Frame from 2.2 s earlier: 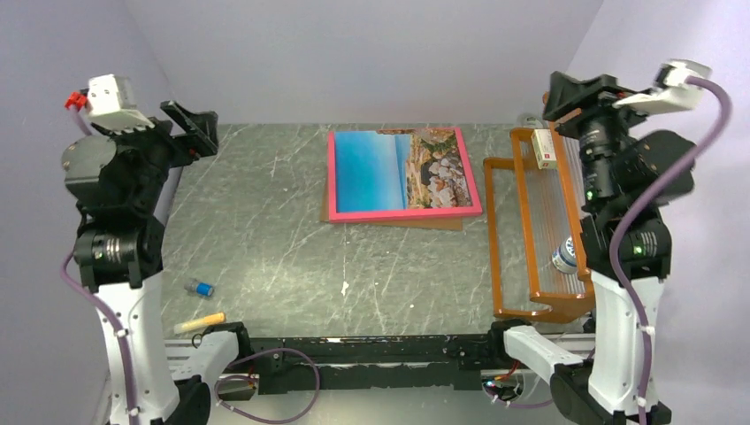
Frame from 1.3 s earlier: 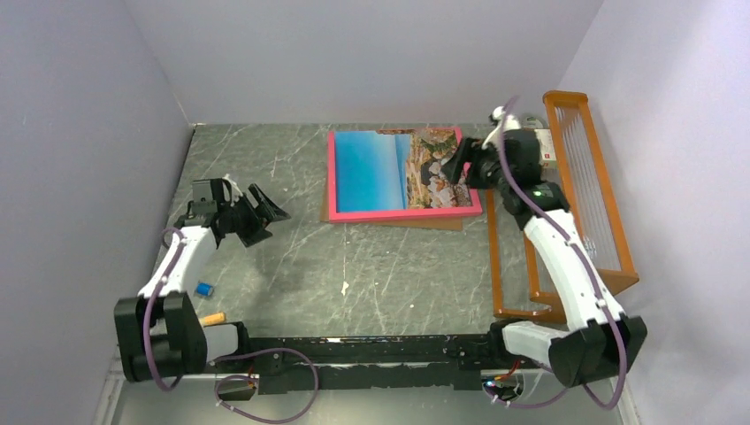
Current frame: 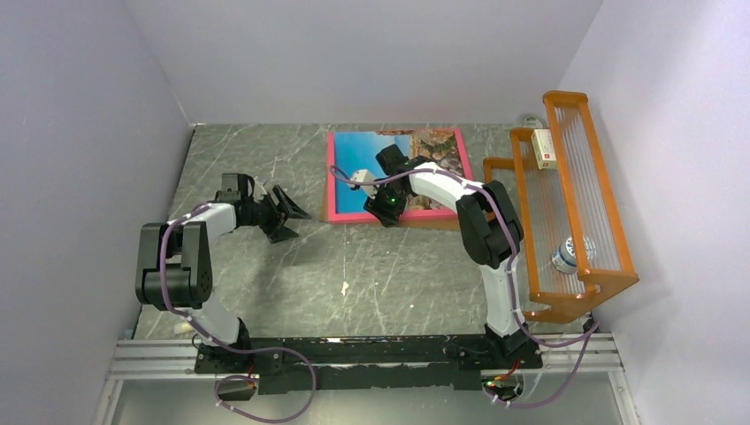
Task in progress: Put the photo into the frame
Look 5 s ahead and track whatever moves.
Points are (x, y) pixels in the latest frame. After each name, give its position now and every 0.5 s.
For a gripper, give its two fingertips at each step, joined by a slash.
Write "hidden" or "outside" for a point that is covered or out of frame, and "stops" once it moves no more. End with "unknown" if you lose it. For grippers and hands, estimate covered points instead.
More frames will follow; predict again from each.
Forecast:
pink wooden picture frame: (402, 175) (404, 184) (405, 182) (403, 182) (402, 177) (401, 171) (400, 165) (388, 153) (376, 142) (356, 132) (314, 156)
seaside photo: (401, 173) (403, 182) (402, 184) (398, 191) stops
clear plastic sheet: (401, 175) (403, 183) (402, 185) (398, 192) stops
robot's left gripper: (298, 234)/(310, 217) (308, 225)/(319, 204) (329, 213)/(334, 192) (336, 187)/(337, 184) (337, 177)/(337, 173) (333, 167)/(334, 162) (332, 161)/(333, 155) (317, 141)/(325, 114) (245, 121)/(259, 95) (229, 140)/(251, 117) (238, 211)/(261, 188)
robot's right gripper: (385, 226)/(389, 214) (383, 224)/(384, 218) (381, 218)/(383, 211) (379, 221)/(380, 214) (379, 221)/(388, 198) (400, 201)/(410, 184) (408, 187)/(410, 183) (404, 158)/(407, 153) (388, 125)/(393, 120) (350, 118)/(357, 113) (313, 133)/(319, 134)

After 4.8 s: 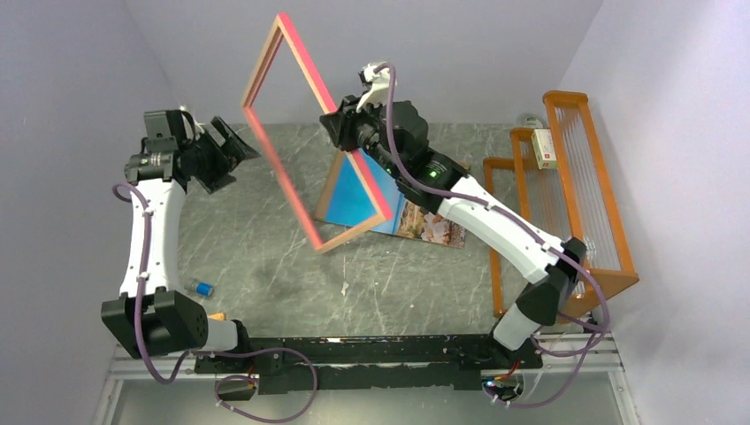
pink wooden picture frame: (316, 136) (312, 179) (293, 186) (274, 198) (264, 207) (265, 209) (265, 209) (262, 210) (248, 210) stops
robot's left gripper: (235, 177)/(258, 153) (233, 223)/(257, 202) (232, 232)/(255, 210) (231, 234)/(254, 212) (237, 234)/(259, 212) (252, 224)/(272, 203) (328, 226)/(346, 215) (339, 240)/(359, 231) (316, 239)/(342, 227) (317, 205)/(336, 196) (319, 212)/(339, 203)
robot's right gripper: (324, 116)/(331, 115) (330, 150)/(335, 152) (332, 154)/(335, 157) (306, 163)/(310, 167) (302, 182)/(320, 191) (327, 169)/(348, 173) (384, 208)/(400, 211) (412, 207)/(430, 212) (417, 216)/(438, 218) (425, 224)/(448, 226) (435, 226)/(458, 229)

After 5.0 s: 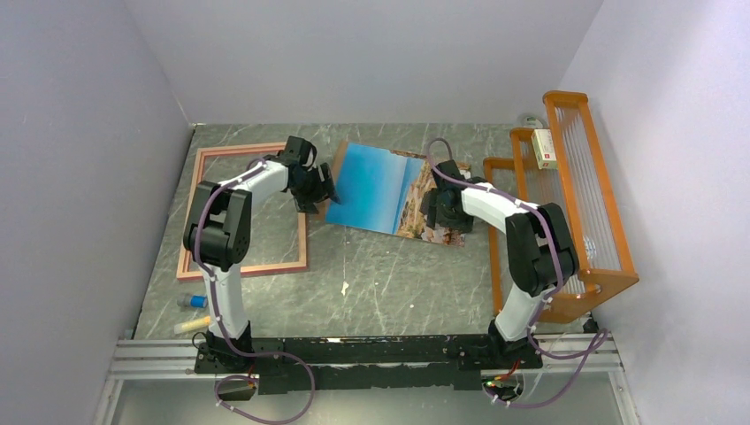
seaside photo: (397, 194) (397, 194) (397, 194) (398, 198) (398, 207) (400, 210) (400, 210) (400, 209) (400, 208) (396, 201) (396, 187)
clear plastic sheet: (397, 195) (397, 195) (397, 195) (397, 199) (398, 208) (398, 211) (398, 211) (398, 210) (397, 208) (392, 199) (367, 169)
robot's left gripper: (318, 211)/(339, 202) (318, 208)/(340, 201) (320, 207)/(339, 200) (324, 221)/(339, 213) (321, 251)/(340, 240) (318, 254)/(338, 242) (326, 248)/(342, 233) (330, 239)/(334, 233) (330, 231)/(332, 228) (329, 214)/(329, 214) (303, 161)/(303, 161)
robot's right gripper: (436, 227)/(459, 231) (435, 228)/(460, 233) (433, 227)/(459, 233) (435, 227)/(461, 232) (437, 223)/(463, 227) (421, 216)/(446, 223) (415, 224)/(438, 230) (415, 224)/(438, 230) (415, 224)/(438, 230) (417, 223)/(441, 228) (426, 187)/(454, 192)

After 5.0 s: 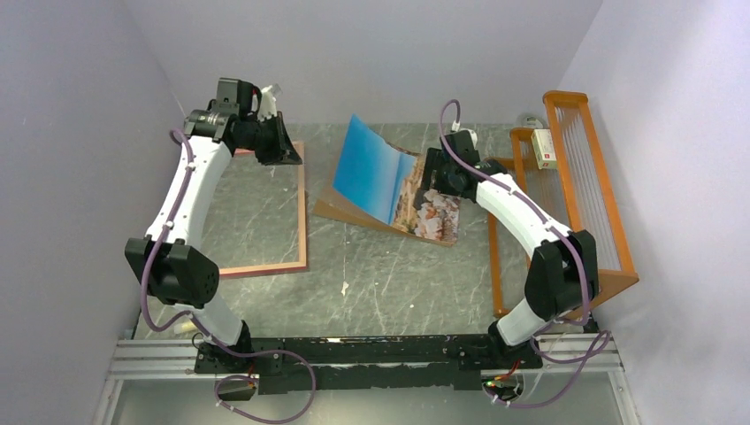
seaside photo: (396, 186) (401, 188) (407, 190) stops
clear plastic sheet: (364, 167) (358, 156) (351, 145) (345, 135) (341, 129) (336, 124) (334, 121) (342, 123) (372, 134) (406, 145) (409, 147)
robot's left gripper: (301, 161)/(301, 161) (267, 139)/(267, 139) (272, 109)/(272, 109) (292, 106)/(292, 106) (299, 101)/(299, 101) (282, 75)/(282, 75) (274, 67)/(274, 67) (250, 92)/(273, 86) (245, 168)/(270, 159) (296, 213)/(316, 209) (303, 219)/(304, 219)
robot's right gripper: (426, 185)/(454, 191) (406, 162)/(437, 162) (385, 106)/(412, 95) (376, 154)/(393, 147) (391, 151)/(402, 142) (400, 161)/(396, 152) (406, 160)/(405, 159) (409, 147)/(409, 147) (429, 152)/(429, 152) (443, 155)/(443, 155) (442, 154)/(442, 154)

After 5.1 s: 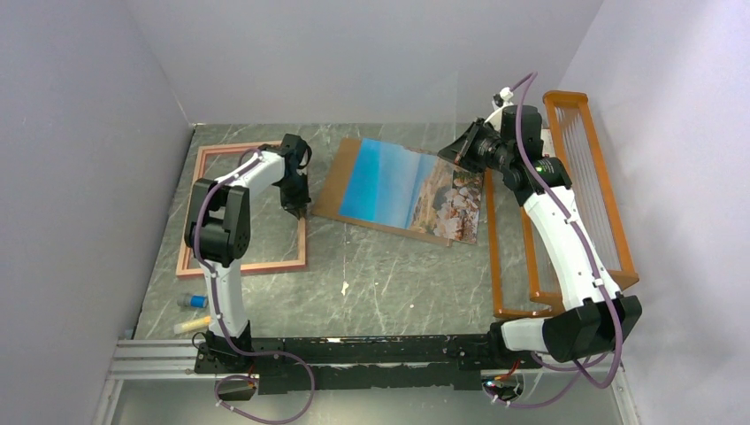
pink wooden picture frame: (245, 208) (270, 203) (294, 216) (301, 220) stops
clear plastic sheet: (410, 148) (419, 141) (428, 143) (416, 147) (359, 163) (303, 198) (288, 213) (287, 212) (284, 211) (287, 214) (294, 217)
robot's left gripper: (304, 217)/(305, 217) (328, 206)/(329, 206) (353, 216)/(356, 214) (351, 220)/(366, 211) (255, 189)/(275, 170) (212, 227)/(227, 203) (209, 236)/(220, 211) (220, 239)/(229, 215) (228, 235)/(234, 213) (235, 232)/(241, 212) (237, 232)/(244, 212)
robot's right gripper: (441, 153)/(441, 153) (442, 145)/(442, 145) (452, 149)/(452, 149) (450, 146)/(450, 146) (398, 142)/(398, 142) (324, 168)/(324, 168) (310, 177)/(310, 177) (307, 172)/(307, 172) (305, 172)/(305, 172) (308, 177)/(308, 177) (323, 188)/(323, 188)

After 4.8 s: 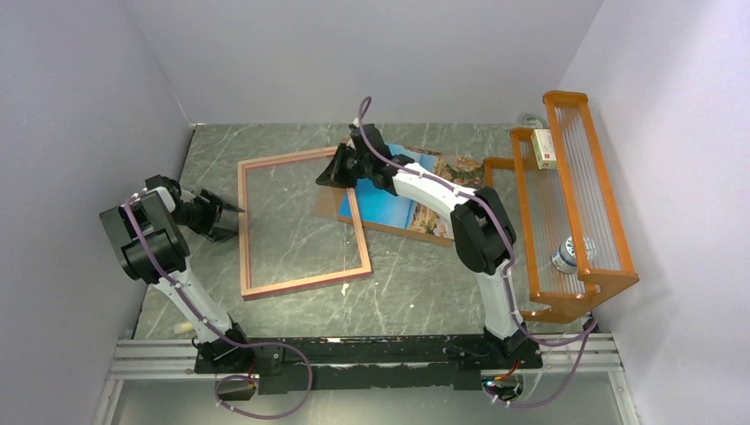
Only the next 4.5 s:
robot's right gripper: (318, 182)/(318, 182) (327, 190)/(327, 190) (332, 187)/(332, 187) (331, 188)/(331, 188) (328, 184)/(328, 184) (328, 184)/(328, 184) (330, 187)/(331, 187) stops

